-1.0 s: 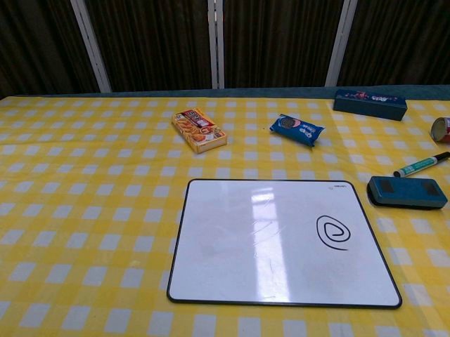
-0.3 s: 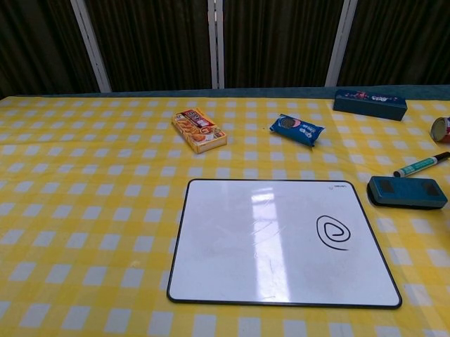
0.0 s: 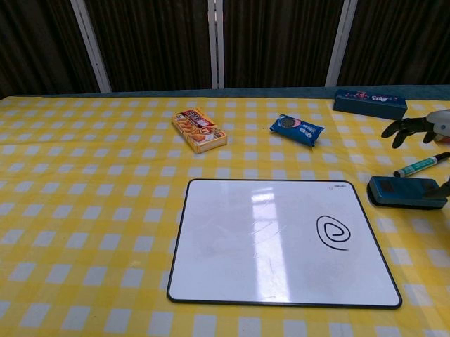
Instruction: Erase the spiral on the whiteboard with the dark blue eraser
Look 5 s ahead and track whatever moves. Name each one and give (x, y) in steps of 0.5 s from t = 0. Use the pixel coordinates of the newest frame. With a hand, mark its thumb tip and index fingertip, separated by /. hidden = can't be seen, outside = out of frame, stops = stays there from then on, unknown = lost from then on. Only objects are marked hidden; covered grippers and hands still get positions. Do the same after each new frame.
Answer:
dark blue eraser: (406, 192) (406, 192) (405, 192) (396, 183) (356, 191) (326, 204) (332, 227) (333, 258) (337, 218) (342, 223) (352, 267)
right robot hand: (423, 196)/(382, 137) (415, 203)/(380, 158) (411, 205)/(385, 170) (402, 197)/(380, 165) (363, 205)/(338, 173) (336, 217)/(309, 188) (342, 242)/(311, 211) (346, 273)/(308, 241) (345, 231)/(318, 201) (351, 237)/(323, 207) (364, 283)/(326, 249)

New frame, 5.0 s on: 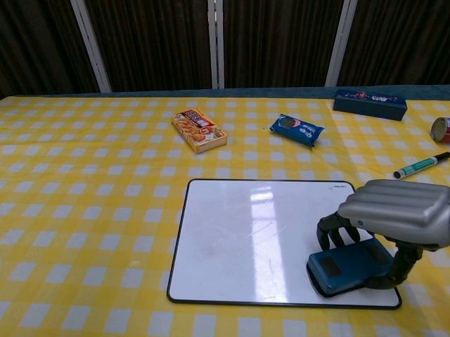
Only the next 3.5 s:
dark blue eraser: (352, 267) (342, 222) (342, 198) (361, 232) (370, 264) (394, 182) (409, 185) (411, 186)
right robot hand: (364, 283)/(326, 249) (351, 235)/(321, 206) (347, 211)/(324, 183) (372, 245)/(338, 216) (384, 279)/(341, 247) (406, 196)/(373, 167) (438, 205)/(385, 150) outside

